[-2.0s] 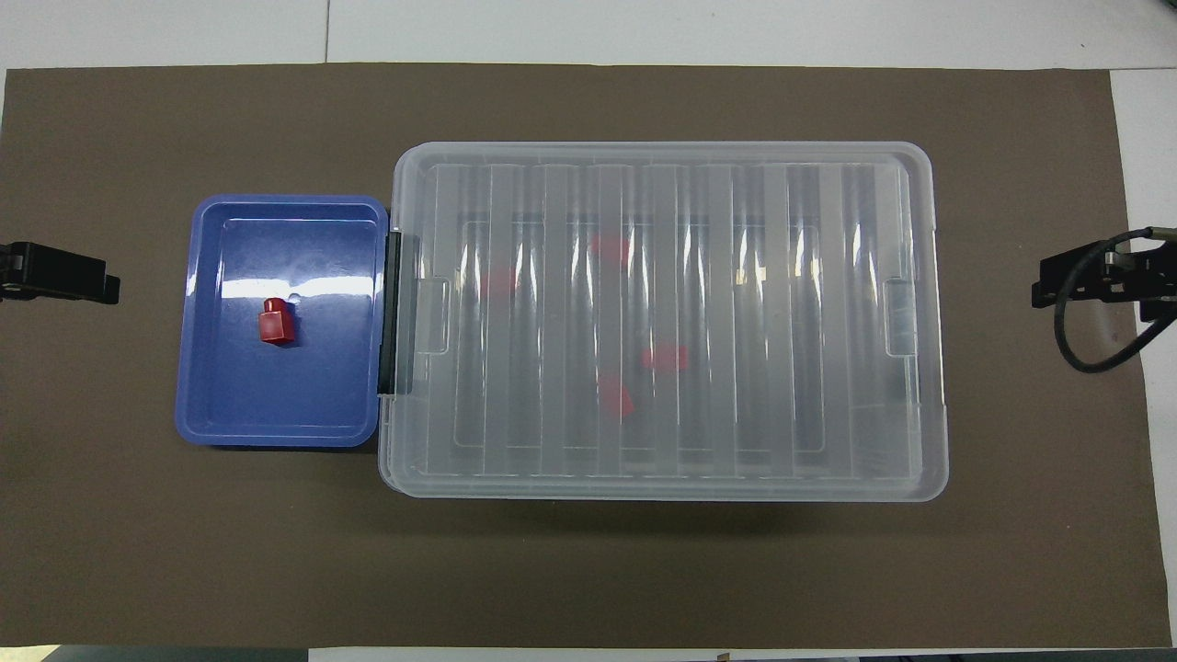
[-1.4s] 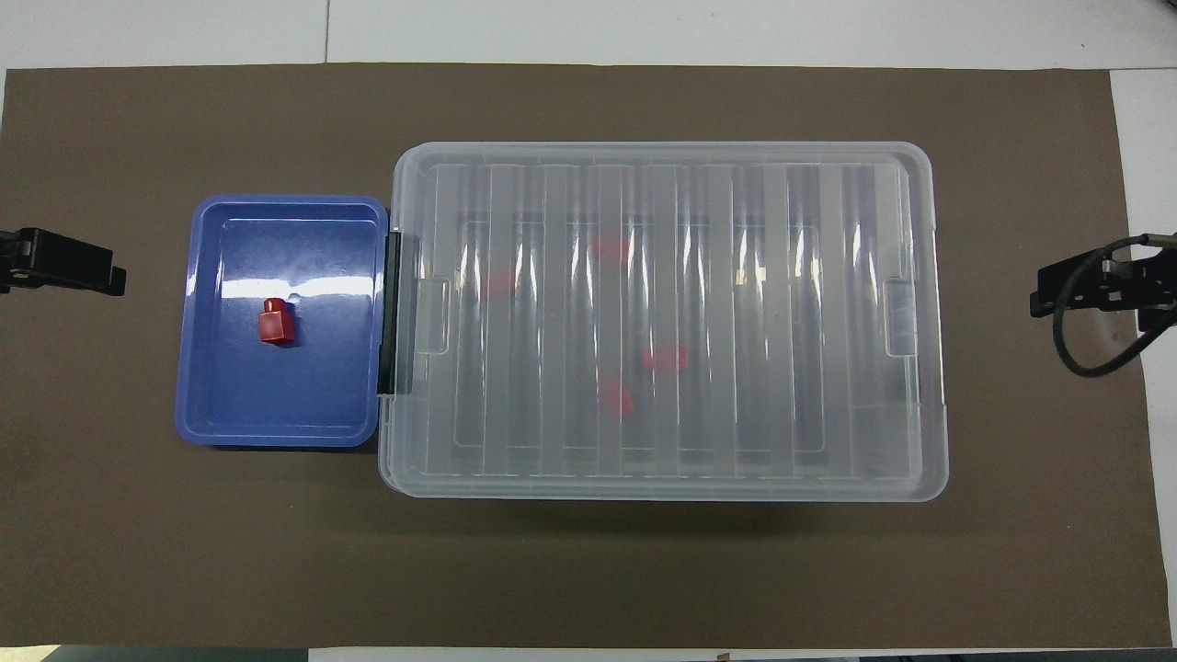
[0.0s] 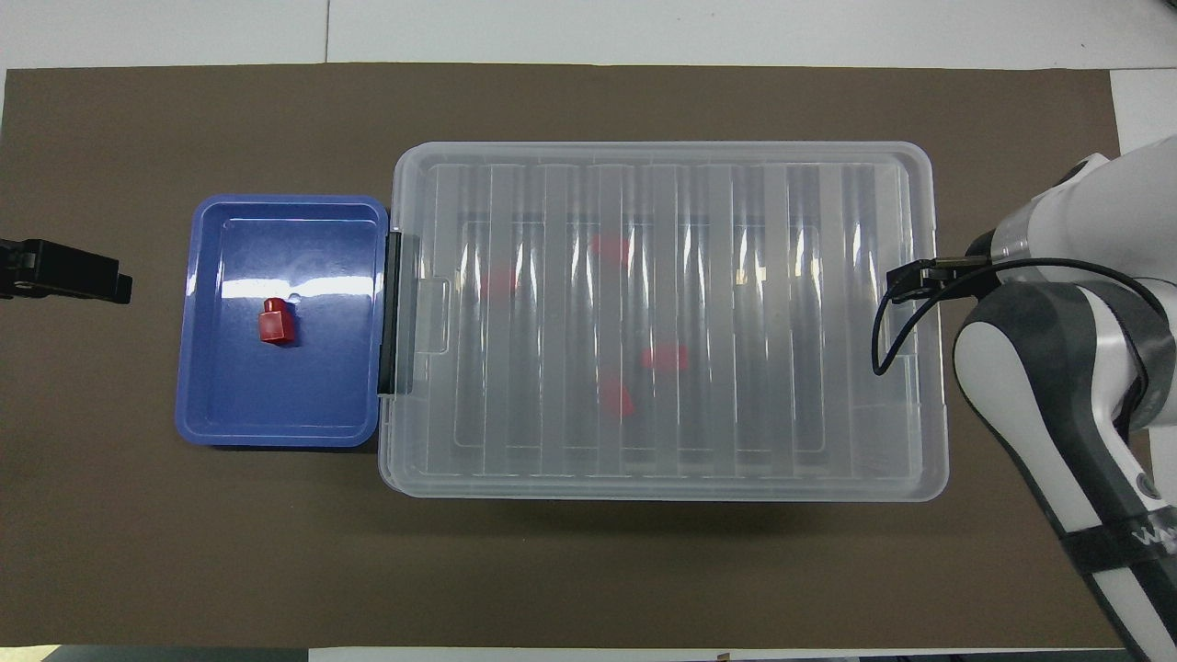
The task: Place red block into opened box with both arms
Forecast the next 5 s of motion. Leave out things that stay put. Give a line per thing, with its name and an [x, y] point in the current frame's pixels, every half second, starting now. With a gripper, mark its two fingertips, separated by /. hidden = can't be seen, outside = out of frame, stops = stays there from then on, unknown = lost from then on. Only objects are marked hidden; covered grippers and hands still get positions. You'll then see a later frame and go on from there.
red block: [276, 322] [276, 322] [276, 322] [276, 322] [276, 322] [276, 322] [276, 322] [247, 313] [244, 303] [326, 298] [459, 322]
clear ribbed plastic lid: [664, 320] [668, 320] [709, 322] [747, 323] [774, 324] [796, 324] [819, 325] [832, 326] [841, 326] stops
robot's left gripper: [111, 285]/outside [105, 279]/outside [147, 260]/[51, 261] [211, 267]/[128, 269] [263, 285]/[193, 291] [289, 311]/[224, 322] [299, 319]/[244, 328] [274, 321]/[251, 326] [223, 301]/[194, 305] [334, 300]/[304, 302] [479, 327]/[450, 329]
robot's right gripper: [979, 292]/[900, 292] [1003, 299]/[925, 298] [1043, 299]/[965, 300] [1077, 301]/[999, 304] [1108, 305]/[1030, 308] [1134, 310]/[1055, 314] [1154, 312]/[1075, 318] [1169, 315]/[1090, 322] [1173, 316]/[1095, 324] outside/[1099, 325] outside/[1106, 313]

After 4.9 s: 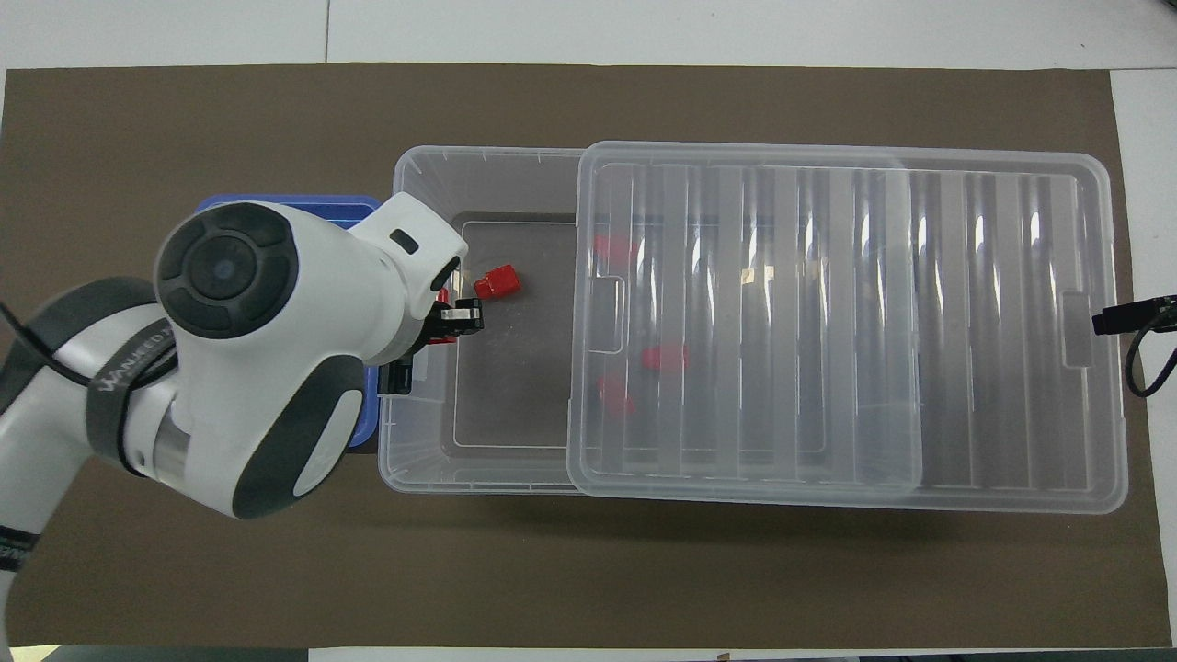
red block: [439, 316] [493, 333] hidden hidden [513, 377] stops
robot's left gripper: [452, 321]/[423, 324] [504, 337]/[478, 340] [522, 369]/[498, 371] [541, 367]/[484, 374] [519, 350]/[444, 361] [404, 338]/[316, 349] [260, 257]/[163, 265] [209, 251]/[109, 258] [199, 259]/[98, 266] [178, 270]/[77, 275] [178, 270]/[77, 275]
robot's right gripper: outside/[1104, 321] [1163, 278]/[1076, 289] [1140, 274]/[1047, 283] [1140, 282]/[1045, 285] [1123, 281]/[1027, 283] [1127, 283]/[1030, 280] [1128, 282]/[1030, 279] [1119, 279]/[1023, 276] [1156, 268]/[1093, 268] outside outside

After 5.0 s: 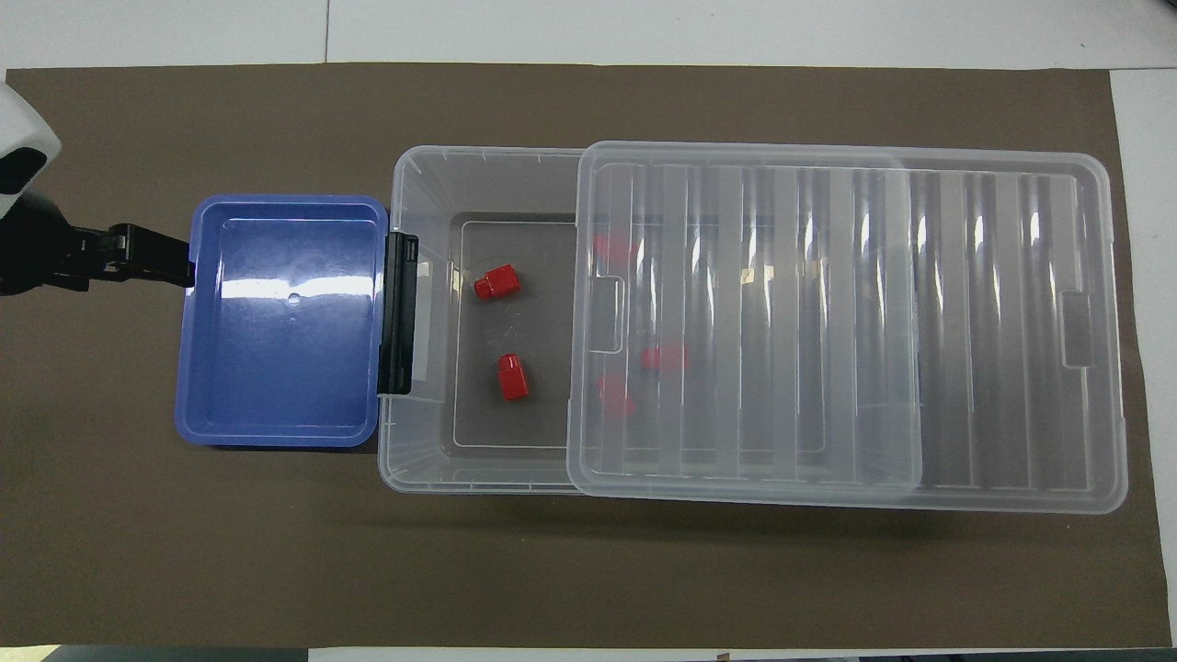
clear ribbed plastic lid: [846, 326] [846, 326] [838, 325] [802, 323] [760, 320] [715, 320] [703, 320] [692, 320] [684, 320] stops
robot's right gripper: outside [1158, 298]/[1157, 298] [1123, 288]/[1123, 288] [1081, 279]/[1080, 279] [1031, 274]/[1030, 274] [985, 277]/[984, 277] [978, 279]/[977, 279] [959, 278]/[958, 278] stops

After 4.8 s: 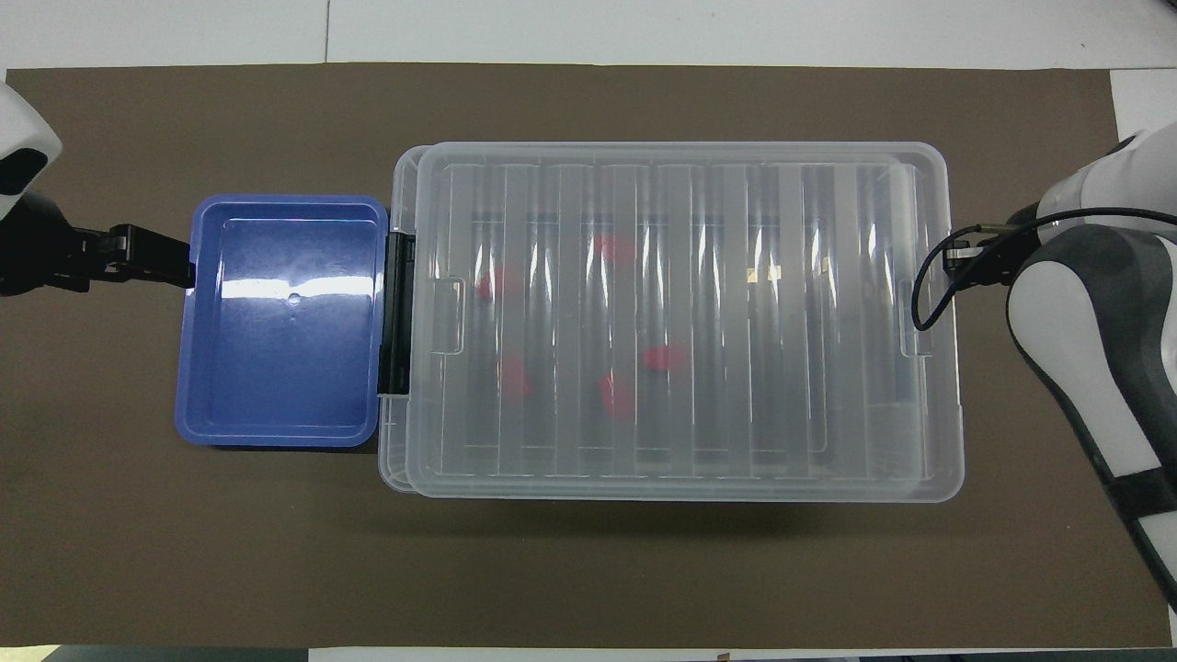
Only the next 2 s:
robot's right gripper: [956, 279]/[955, 279] [957, 275]/[956, 275] [1034, 273]/[994, 270] [1110, 289]/[1014, 283] [1137, 296]/[1037, 290]

